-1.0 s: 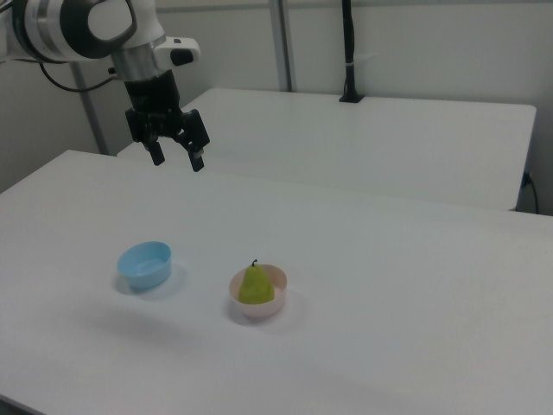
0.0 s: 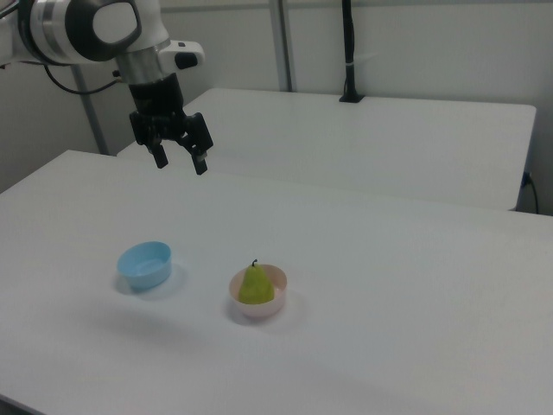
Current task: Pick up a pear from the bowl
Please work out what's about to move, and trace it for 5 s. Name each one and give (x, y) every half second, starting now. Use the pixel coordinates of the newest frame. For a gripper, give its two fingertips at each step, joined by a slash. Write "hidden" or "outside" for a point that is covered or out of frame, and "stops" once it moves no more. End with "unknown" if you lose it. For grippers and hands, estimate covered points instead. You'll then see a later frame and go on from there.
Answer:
green pear: (256, 286) (256, 286) (256, 286) (256, 286) (256, 286) (256, 286) (257, 281) (259, 267) (261, 253) (281, 260) (315, 282)
gripper: (203, 172)/(167, 167) (228, 185)/(188, 181) (247, 209)/(204, 207) (255, 251)/(214, 247) (267, 275)/(232, 271) (276, 286)/(241, 283) (272, 291)/(246, 289) (272, 288)/(246, 286) (269, 260)/(242, 258) (301, 256)/(273, 254) (362, 299)/(333, 295)

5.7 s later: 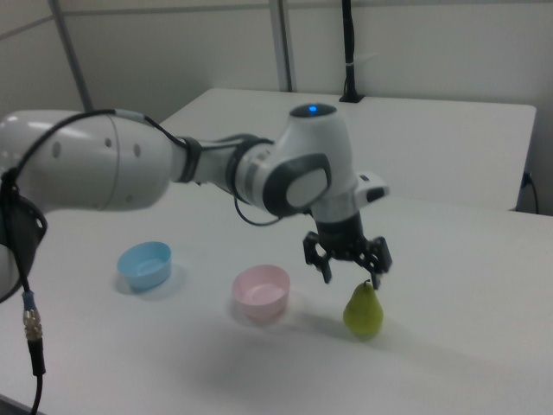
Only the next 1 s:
gripper: (379, 289)/(334, 284) (270, 202)/(232, 198) (196, 174)/(162, 169)

